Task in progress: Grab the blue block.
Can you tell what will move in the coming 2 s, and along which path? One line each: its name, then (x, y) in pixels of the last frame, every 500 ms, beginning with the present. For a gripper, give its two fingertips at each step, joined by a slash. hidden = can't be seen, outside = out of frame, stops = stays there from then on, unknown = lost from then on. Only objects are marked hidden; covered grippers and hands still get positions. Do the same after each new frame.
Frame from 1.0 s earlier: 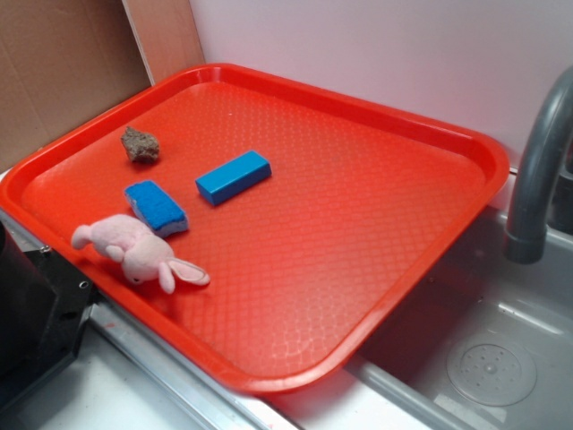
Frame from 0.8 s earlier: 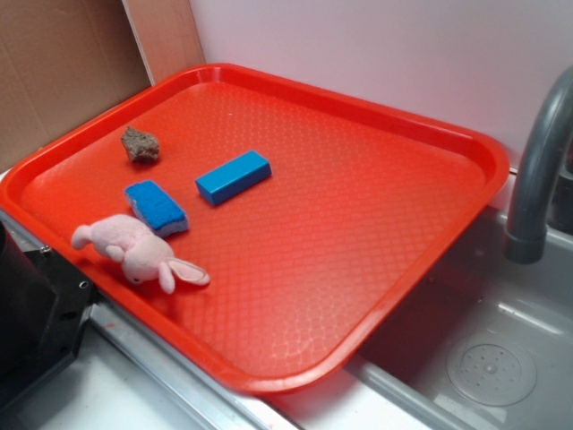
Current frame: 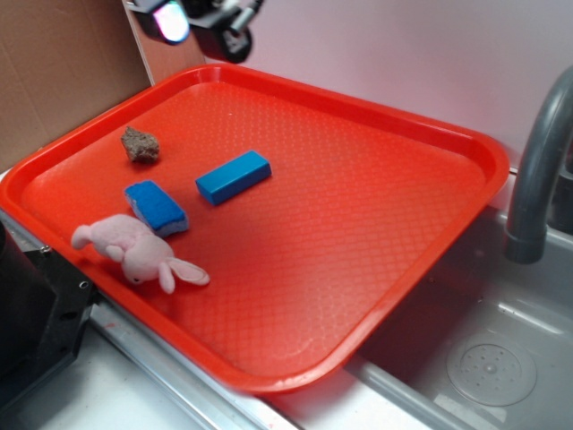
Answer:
blue rectangular block: (233, 177) (233, 177) (233, 177) (190, 95) (148, 12)
robot's right gripper: (186, 46)/(236, 58) (225, 140)/(269, 161) (230, 179)/(265, 202) (215, 140)/(244, 160) (153, 15)/(193, 22)

